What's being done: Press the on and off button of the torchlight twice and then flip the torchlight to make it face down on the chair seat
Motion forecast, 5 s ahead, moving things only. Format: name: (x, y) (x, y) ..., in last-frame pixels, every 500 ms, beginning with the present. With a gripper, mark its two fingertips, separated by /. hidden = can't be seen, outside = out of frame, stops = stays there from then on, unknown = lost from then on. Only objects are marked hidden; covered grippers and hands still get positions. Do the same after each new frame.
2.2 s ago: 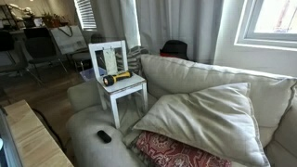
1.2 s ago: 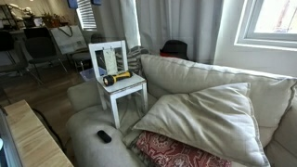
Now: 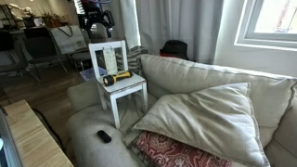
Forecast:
gripper: (110, 38)/(93, 39) (109, 40)/(93, 41) (114, 50)/(100, 50) (112, 59)/(99, 58) (114, 63)/(101, 62) (113, 65)/(101, 63) (113, 71)/(106, 69) (112, 72)/(112, 72) (114, 74)/(114, 74) stops

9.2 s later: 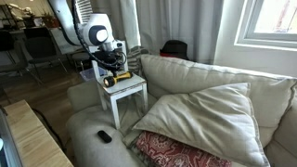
gripper: (115, 76)/(115, 76) (116, 76)/(115, 76) (117, 76)/(117, 76) (117, 76)/(117, 76) (116, 76)/(116, 76) (116, 76)/(115, 76) (117, 76)/(117, 76) (117, 76)/(117, 76) (116, 74)/(116, 74) (119, 70)/(117, 70) (124, 66)/(115, 66)

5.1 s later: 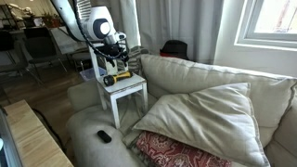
gripper: (126, 66)/(114, 67) (128, 70)/(117, 70) (129, 73)/(119, 72) (130, 76)/(120, 74) (129, 78)/(123, 76) (127, 77)/(122, 76) (124, 71)/(118, 70) (124, 69)/(115, 67) (121, 71)/(108, 70) (125, 71)/(113, 72) (125, 74)/(114, 74)

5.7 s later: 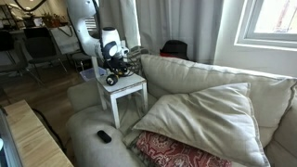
yellow and black torchlight: (115, 76) (115, 74) (115, 73) (115, 71) (115, 70) (116, 69) (116, 67) (118, 63) (118, 65) stops
gripper: (124, 75)/(118, 75) (123, 68)/(117, 68) (120, 64)/(113, 65) (119, 62)/(113, 63) (120, 62)/(113, 63) (119, 59)/(112, 60) (118, 58)/(112, 58) (118, 56)/(111, 57) (118, 57)/(111, 58) stops

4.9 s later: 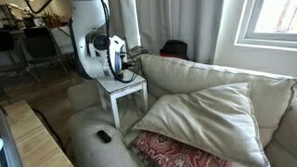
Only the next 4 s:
gripper: (118, 58)/(112, 59) (119, 59)/(112, 60) (120, 60)/(111, 61) (121, 65)/(108, 65) (119, 72)/(106, 71) (116, 76)/(102, 75) (107, 76)/(92, 74) (110, 62)/(94, 60) (115, 48)/(98, 48)

